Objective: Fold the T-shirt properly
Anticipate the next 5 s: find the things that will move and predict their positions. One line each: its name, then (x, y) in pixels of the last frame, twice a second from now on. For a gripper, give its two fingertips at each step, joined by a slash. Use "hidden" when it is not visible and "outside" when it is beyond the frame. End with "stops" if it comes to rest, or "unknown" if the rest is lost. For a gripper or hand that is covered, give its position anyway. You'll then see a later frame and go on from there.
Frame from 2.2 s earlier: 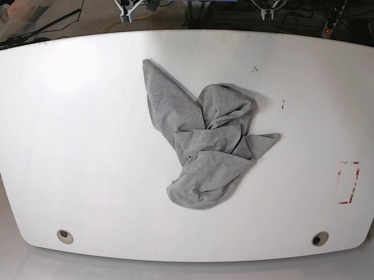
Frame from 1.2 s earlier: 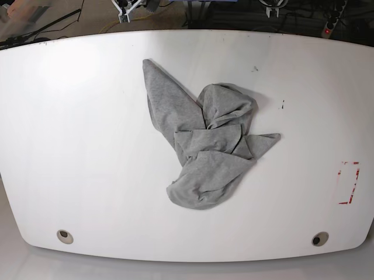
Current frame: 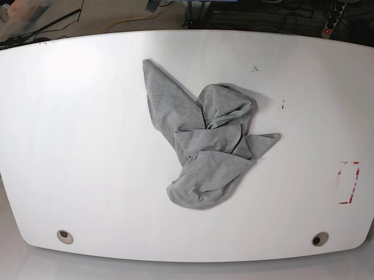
robot's left gripper: outside (327, 21)/(306, 19) (333, 37)/(306, 38) (334, 39)/(306, 40) (334, 45)/(306, 45) (334, 44)/(306, 45) (334, 44)/(306, 45) (325, 45)/(297, 45) (284, 73)/(256, 69) (262, 103)/(234, 97) (240, 102)/(232, 100)
robot's right gripper: outside (129, 12)/(117, 14) (128, 61)/(116, 64) (140, 88)/(117, 98) (161, 123)/(141, 138) (181, 129)/(166, 147) (184, 140)/(173, 153) (181, 152)/(180, 153) stops

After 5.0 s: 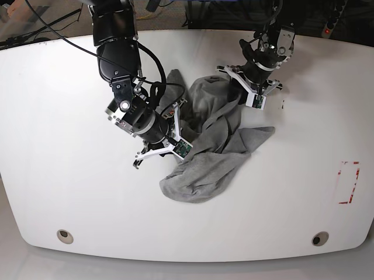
grey T-shirt: (206, 138) (214, 150) (230, 175) (244, 195) (261, 171) (271, 154) (273, 150) (273, 150) (274, 150) (272, 151) (233, 139)
robot's left gripper: (240, 102)/(232, 100) (255, 117)/(254, 117) (302, 164)/(301, 163) (350, 198)/(349, 198) (320, 136)/(319, 136) (309, 93)/(308, 92) (324, 92)/(323, 91) (322, 90)/(321, 90) (323, 91)/(322, 91) (319, 104)/(318, 103) (295, 103)/(294, 102)
robot's right gripper: (179, 152)/(178, 153) (165, 181)/(164, 182) (159, 231)/(158, 232) (142, 267)/(141, 267) (128, 188)/(128, 188) (139, 156)/(139, 156) (183, 156)/(162, 169) (214, 150)/(193, 159) (218, 154)/(206, 157) (208, 154)/(207, 154) (151, 134)/(150, 134)

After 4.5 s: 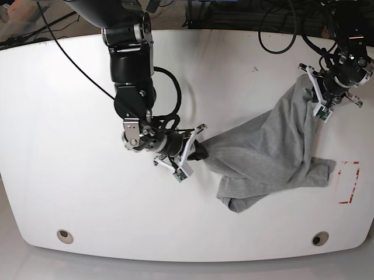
grey T-shirt: (272, 152) (230, 138) (204, 126) (197, 118) (196, 118) (196, 118) (196, 118) (195, 119) (200, 133) (219, 173) (236, 216)
robot's left gripper: (316, 105)/(315, 104) (294, 102)/(293, 102) (286, 100)/(285, 99) (288, 100)/(287, 99) (288, 99)/(287, 98) (287, 98)/(286, 97) (287, 98)/(286, 98) (288, 104)/(287, 103) (295, 132)/(294, 131) (320, 193)/(319, 193) (371, 246)/(370, 246)
robot's right gripper: (203, 154)/(202, 154) (147, 131)/(146, 132) (126, 81)/(125, 81) (126, 110)/(108, 118) (126, 155)/(109, 160) (133, 170)/(118, 171) (152, 171)/(137, 171) (147, 173)/(146, 173) (122, 198)/(120, 199) (88, 258)/(86, 258) outside

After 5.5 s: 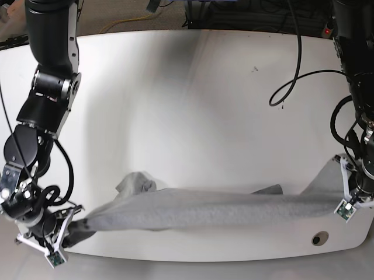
grey T-shirt: (213, 207) (213, 150) (206, 131) (204, 119) (203, 111) stops
robot's left gripper: (355, 207)/(354, 206) (322, 126)/(321, 125) (317, 98)/(317, 97) (303, 71)/(303, 71) (316, 78)/(303, 59) (332, 96)/(314, 78) (344, 112)/(321, 102) (345, 140)/(320, 131) (354, 158)/(320, 156) (331, 169)/(301, 169) (310, 169)/(282, 171)
robot's right gripper: (65, 244)/(64, 245) (76, 147)/(75, 147) (73, 108)/(72, 108) (74, 84)/(73, 84) (82, 80)/(60, 80) (75, 103)/(54, 99) (73, 115)/(56, 111) (82, 116)/(65, 112) (82, 113)/(80, 113) (86, 115)/(85, 115) (89, 117)/(88, 117)

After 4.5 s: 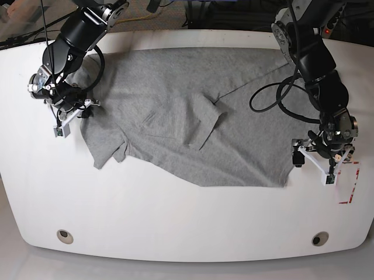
grey T-shirt: (203, 111) (203, 111) (204, 111) (204, 111) (208, 107) (214, 111) (222, 145) (202, 222) (212, 220) (219, 193) (182, 149)
robot's left gripper: (331, 169)/(301, 169) (310, 169)/(282, 171) (302, 173)/(275, 176) (283, 176)/(271, 176) (280, 166)/(280, 166) (298, 163)/(297, 163) (321, 195)/(320, 194) outside outside (349, 215)/(348, 215) (323, 149)/(323, 149)
robot's right gripper: (86, 115)/(85, 115) (89, 117)/(88, 117) (89, 117)/(88, 117) (89, 117)/(88, 117) (87, 118)/(86, 118) (93, 132)/(91, 133) (82, 189)/(81, 190) (56, 277)/(54, 278) outside (53, 209)/(51, 209) (67, 127)/(65, 128)

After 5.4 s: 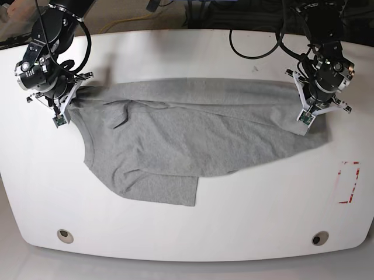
grey T-shirt: (188, 132) (187, 132) (189, 149) (201, 177) (213, 203) (209, 199) (187, 158) (197, 138) (199, 123) (199, 121) (199, 119)
robot's left gripper: (310, 112)/(309, 111) (308, 111)/(307, 110) (317, 175)/(316, 175) (347, 240)/(346, 240) outside (330, 241)/(329, 241) (321, 151)/(320, 151) (324, 106)/(324, 105) (335, 90)/(316, 77) (353, 86)/(333, 77) (322, 90)/(303, 81)
robot's right gripper: (73, 101)/(72, 101) (76, 96)/(74, 96) (82, 151)/(80, 151) (65, 227)/(63, 228) (35, 275)/(34, 275) (51, 200)/(49, 200) (70, 131)/(68, 131) (80, 95)/(79, 96) (82, 76)/(71, 79) (76, 79)/(54, 84) (103, 100)/(83, 108)

